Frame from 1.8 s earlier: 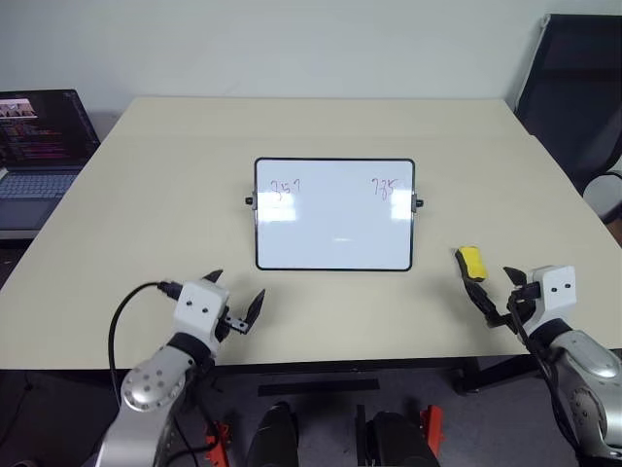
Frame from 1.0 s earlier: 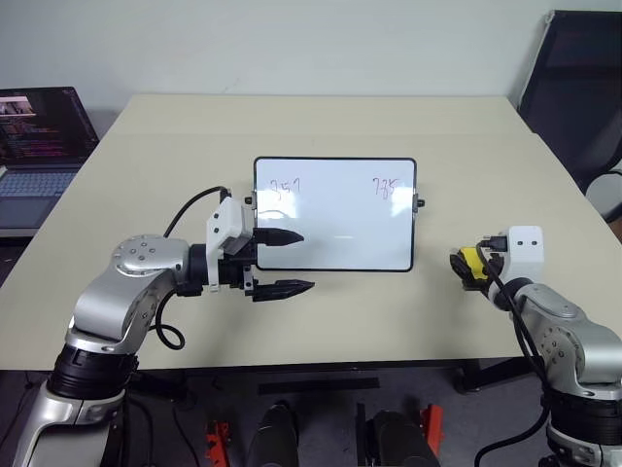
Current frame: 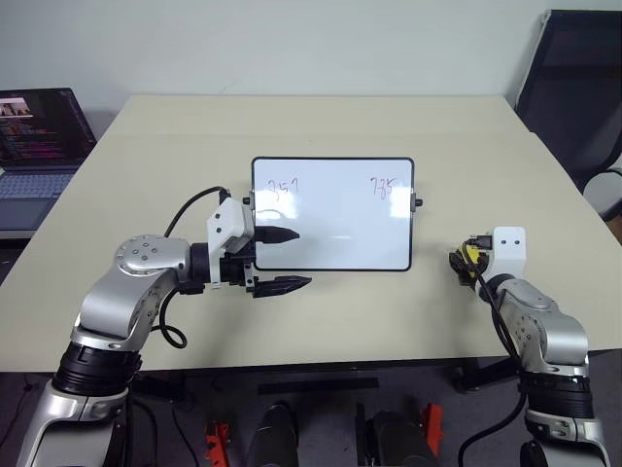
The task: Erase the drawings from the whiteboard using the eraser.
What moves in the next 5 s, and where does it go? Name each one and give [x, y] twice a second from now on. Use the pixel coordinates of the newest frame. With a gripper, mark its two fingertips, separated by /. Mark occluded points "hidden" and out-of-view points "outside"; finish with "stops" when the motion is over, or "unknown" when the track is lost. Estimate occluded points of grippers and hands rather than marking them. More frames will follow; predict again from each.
yellow eraser: [470, 262] [447, 238] [416, 209] [385, 180] [384, 185] [386, 181] [389, 184] [386, 193] [395, 181] [383, 200] [343, 209]
left gripper: [299, 235]/[312, 279] [298, 230]/[313, 273] [296, 224]/[313, 264] [294, 218]/[314, 256] [295, 219]/[316, 258] [298, 221]/[318, 260] [300, 223]/[320, 262] [301, 223]/[321, 262] [301, 225]/[321, 264] [279, 226]/[303, 261] [236, 227]/[268, 255]
right gripper: [450, 253]/[489, 248] [431, 232]/[459, 226] [401, 207]/[427, 199] [371, 183]/[396, 172] [371, 188]/[395, 177] [373, 184]/[397, 173] [375, 187]/[399, 177] [372, 196]/[397, 185] [381, 183]/[406, 173] [366, 201]/[391, 189] [324, 209]/[349, 196]

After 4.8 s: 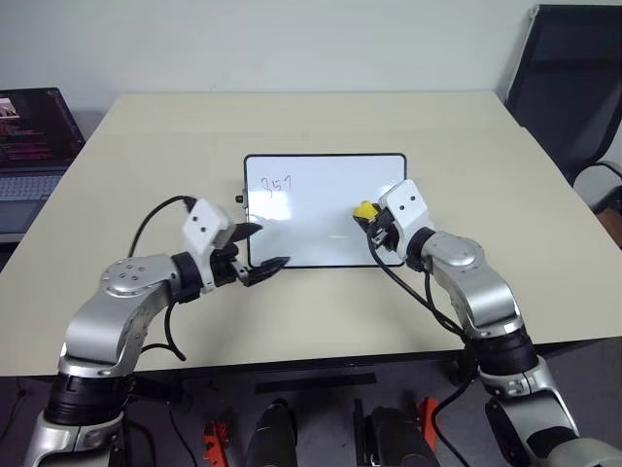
yellow eraser: [372, 216] [300, 198] [274, 184] hidden hidden hidden hidden hidden hidden hidden [275, 187]
left gripper: [262, 227]/[291, 258] [196, 228]/[234, 250] [200, 222]/[236, 248] [206, 225]/[240, 253] [209, 229]/[242, 257] [209, 231]/[242, 259] [208, 232]/[242, 260] [207, 233]/[241, 261] [206, 232]/[240, 260] [205, 231]/[239, 259] [198, 230]/[234, 258]
right gripper: [353, 216]/[378, 203] [280, 199]/[304, 186] [260, 186]/[282, 173] [257, 188]/[278, 174] [257, 194]/[278, 180] [261, 196]/[282, 182] [268, 191]/[290, 178] [273, 189]/[295, 176] [270, 192]/[292, 179] [267, 194]/[289, 182] [263, 191]/[285, 178]

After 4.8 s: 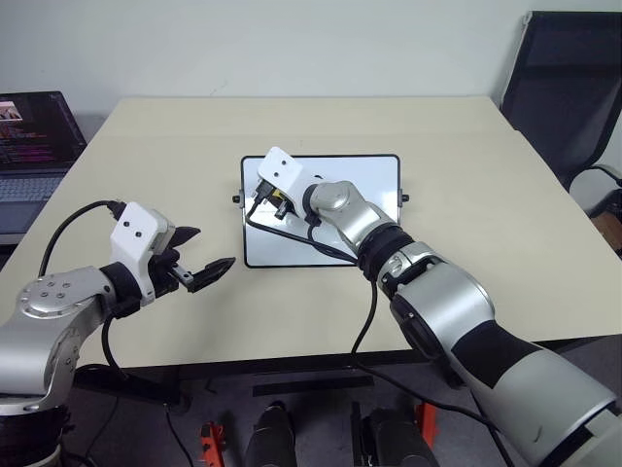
yellow eraser: [277, 190] [273, 182] [269, 175] [272, 180] [279, 181] [315, 191] [305, 177] [287, 192] [295, 179] [309, 208] [389, 229]
left gripper: [201, 230]/[236, 258] [193, 231]/[230, 258] [186, 232]/[224, 259] [192, 228]/[229, 256] [201, 225]/[236, 253] [216, 219]/[249, 250] [239, 211]/[266, 244] [236, 214]/[263, 246] [235, 217]/[263, 249] [245, 215]/[271, 248] [297, 212]/[313, 254]
right gripper: [264, 194]/[287, 181] [260, 186]/[283, 174] [257, 179]/[279, 166] [259, 184]/[281, 171] [265, 183]/[287, 171] [299, 193]/[322, 181] [289, 179]/[313, 166] [274, 194]/[297, 182] [281, 182]/[305, 169] [294, 212]/[317, 198] [370, 228]/[396, 217]

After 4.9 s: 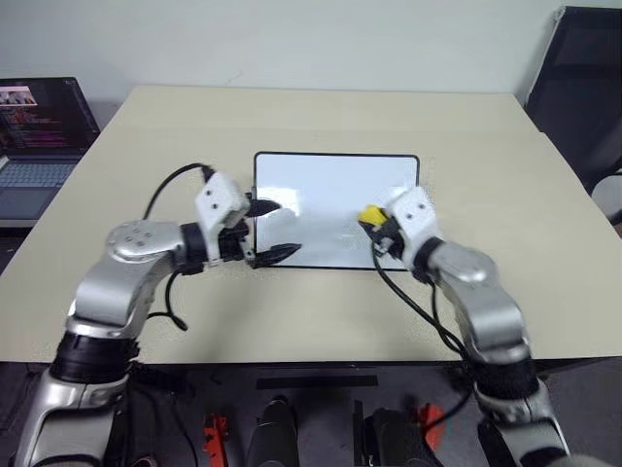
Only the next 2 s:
yellow eraser: [377, 221] [438, 264] [442, 267] [446, 270] [450, 272]
left gripper: [282, 205]/[301, 245] [360, 240]/[358, 289] [305, 232]/[320, 265] [250, 224]/[283, 242] [178, 231]/[227, 233]
right gripper: [358, 221]/[383, 208] [420, 257]/[450, 250] [417, 254]/[452, 246] [415, 252]/[454, 241] [424, 252]/[464, 242]

